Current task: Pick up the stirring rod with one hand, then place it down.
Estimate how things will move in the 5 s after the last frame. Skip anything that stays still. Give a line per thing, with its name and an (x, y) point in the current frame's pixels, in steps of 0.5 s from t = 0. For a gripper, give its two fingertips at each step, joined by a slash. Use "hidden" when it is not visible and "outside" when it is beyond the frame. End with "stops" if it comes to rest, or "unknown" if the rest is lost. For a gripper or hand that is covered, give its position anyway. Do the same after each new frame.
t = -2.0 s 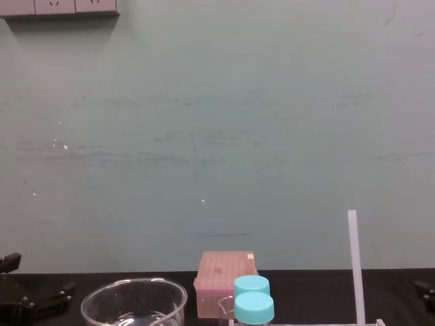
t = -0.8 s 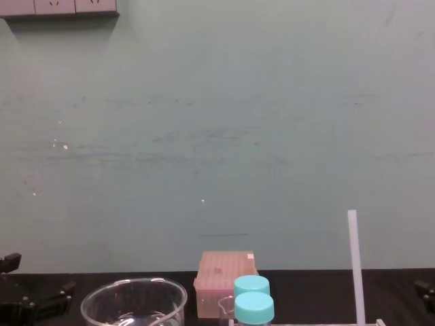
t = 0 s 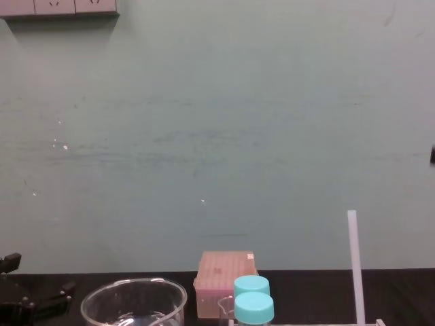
right gripper: (432, 156)/(434, 149) (434, 116)/(434, 110) (407, 189)/(421, 169) (360, 239)/(386, 212) (331, 264)/(364, 233) (322, 278)/(358, 245) (323, 284)/(358, 251) (326, 281)/(354, 254) (329, 277)/(350, 257) (332, 273)/(345, 259) (340, 269)/(345, 263)

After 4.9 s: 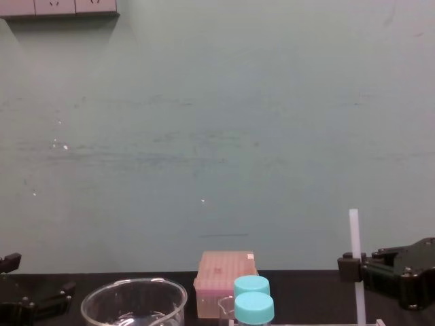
white stirring rod: (360, 304) (361, 303) (368, 272) (382, 221) (373, 199) (362, 179) (357, 183) (358, 175) stops
right gripper: (340, 269)/(345, 264) (341, 268)/(345, 263) (349, 232)/(353, 228) (365, 173)/(369, 172) (358, 153)/(363, 153) (350, 137)/(354, 137) (345, 143)/(349, 143) (345, 133)/(349, 133) stops

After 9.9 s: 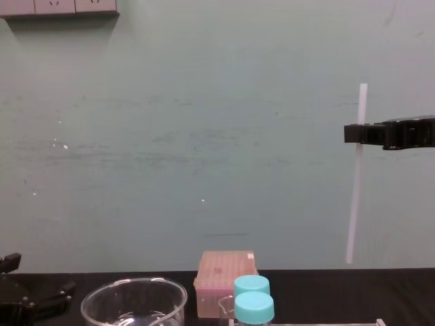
white stirring rod: (358, 175) (369, 165) (378, 171) (386, 201) (397, 229) (385, 244) (378, 257) (373, 271) (374, 290) (378, 300) (377, 303)
right gripper: (345, 134)/(349, 134) (356, 119)/(360, 119) (362, 118)/(366, 118) (368, 143)/(372, 142) (378, 169)/(382, 167) (367, 187)/(371, 185) (359, 204)/(363, 201) (353, 222)/(357, 218) (354, 244)/(358, 239) (358, 254)/(362, 248) (358, 257)/(362, 252)

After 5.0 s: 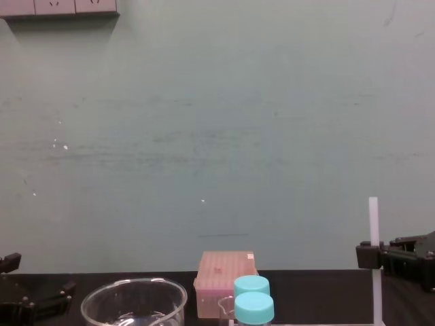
white stirring rod: (377, 303) (377, 307) (377, 312) (367, 312) (357, 313) stops
right gripper: (358, 257)/(362, 252) (357, 262)/(361, 257) (358, 268)/(362, 263) (352, 272)/(363, 261) (346, 276)/(365, 259) (342, 268)/(371, 245) (342, 142)/(378, 132) (362, 114)/(411, 111) (367, 200)/(419, 197) (367, 219)/(419, 217) (367, 217)/(419, 215)

